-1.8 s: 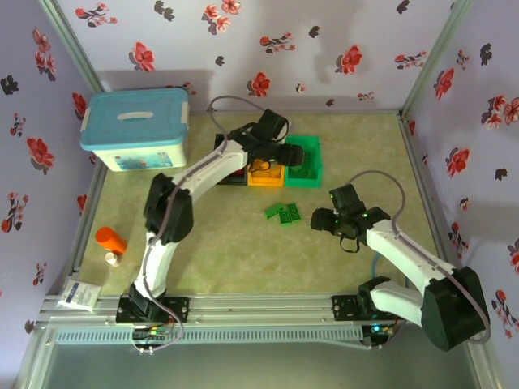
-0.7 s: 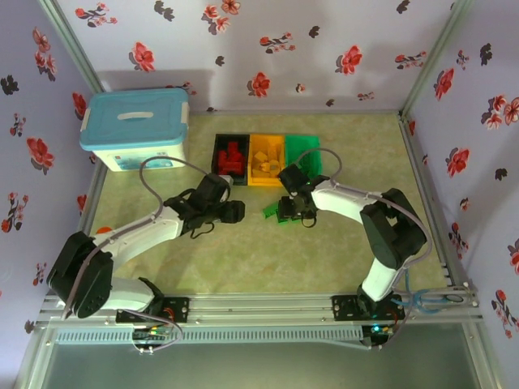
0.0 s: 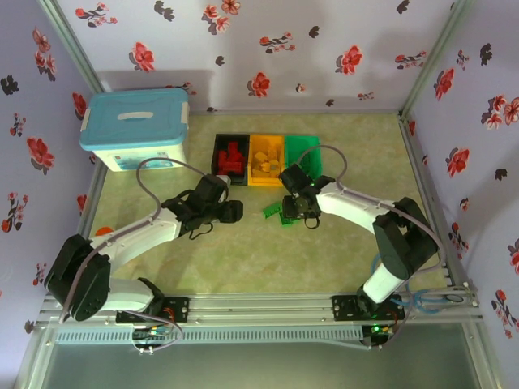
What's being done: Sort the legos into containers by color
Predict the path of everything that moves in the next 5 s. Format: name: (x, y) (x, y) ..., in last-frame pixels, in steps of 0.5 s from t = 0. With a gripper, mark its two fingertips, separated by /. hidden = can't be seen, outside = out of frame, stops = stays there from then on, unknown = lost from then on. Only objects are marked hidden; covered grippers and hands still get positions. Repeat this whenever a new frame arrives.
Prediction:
green lego brick: (285, 217) (284, 218) (276, 219) (274, 219) (274, 219) (274, 219) (274, 219) hidden hidden hidden (301, 158)
green lego brick: (294, 212) (292, 213) (294, 215) (303, 189) hidden hidden hidden hidden (311, 160) stops
robot's left gripper: (222, 208)/(239, 208) (220, 210)/(237, 211) (220, 210)/(237, 211) (221, 210)/(237, 211) (220, 212)/(236, 213) (220, 213)/(237, 213) (222, 213)/(238, 213) (221, 210)/(237, 211) (218, 213)/(234, 213) (216, 213)/(232, 213) (214, 215)/(229, 214)
robot's right gripper: (290, 212)/(303, 211) (291, 211)/(304, 210) (290, 212)/(301, 212) (297, 200)/(302, 200) (307, 154)/(312, 154) (299, 161)/(323, 162) (281, 209)/(303, 206) (271, 223)/(287, 220) (274, 223)/(279, 222) (300, 178)/(305, 178) (292, 152)/(305, 152)

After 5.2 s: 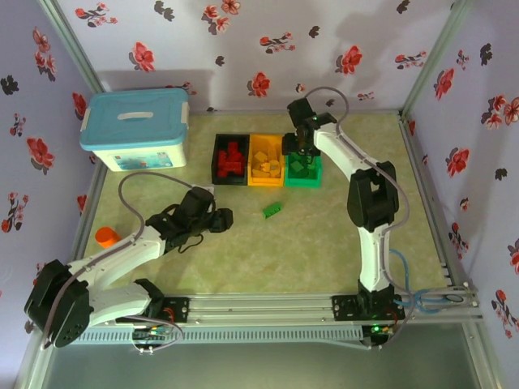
green lego brick: (272, 210) (272, 210) (272, 210) (273, 209) hidden hidden (302, 157) stops
robot's left gripper: (213, 215)/(229, 215) (230, 209)/(248, 211) (255, 207)/(271, 214) (262, 210)/(275, 217) (271, 207)/(275, 209) (288, 179)/(293, 181) (290, 168)/(294, 170) (289, 154)/(294, 156) (282, 151)/(297, 156) (252, 144)/(271, 149) (173, 174)/(200, 175)
robot's right gripper: (289, 151)/(308, 151) (301, 167)/(322, 168) (310, 192)/(332, 194) (313, 200)/(335, 203) (317, 203)/(339, 207) (325, 212)/(346, 218) (326, 214)/(347, 220) (326, 214)/(347, 220) (326, 213)/(348, 220) (329, 203)/(354, 209) (348, 198)/(378, 205)

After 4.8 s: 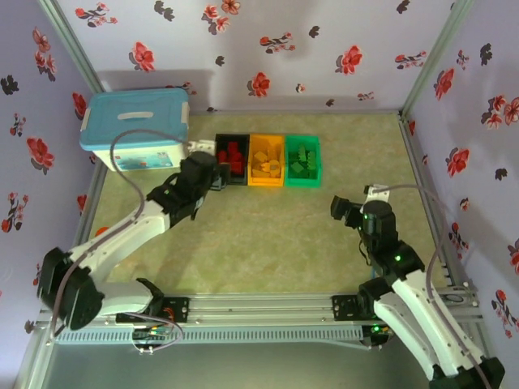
robot's left gripper: (197, 162)/(223, 165) (144, 192)/(174, 190) (127, 215)/(158, 208) (117, 220)/(149, 208) (115, 217)/(146, 204) (120, 209)/(150, 198) (126, 201)/(157, 192) (134, 192)/(164, 186) (148, 186)/(178, 186) (142, 184)/(172, 183) (136, 176)/(165, 173)
robot's right gripper: (340, 197)/(370, 202) (357, 200)/(388, 209) (366, 208)/(397, 220) (375, 205)/(404, 220) (373, 201)/(401, 215) (365, 190)/(393, 202) (354, 188)/(382, 195) (350, 185)/(378, 191) (351, 179)/(379, 185) (349, 180)/(377, 185) (355, 176)/(382, 183)

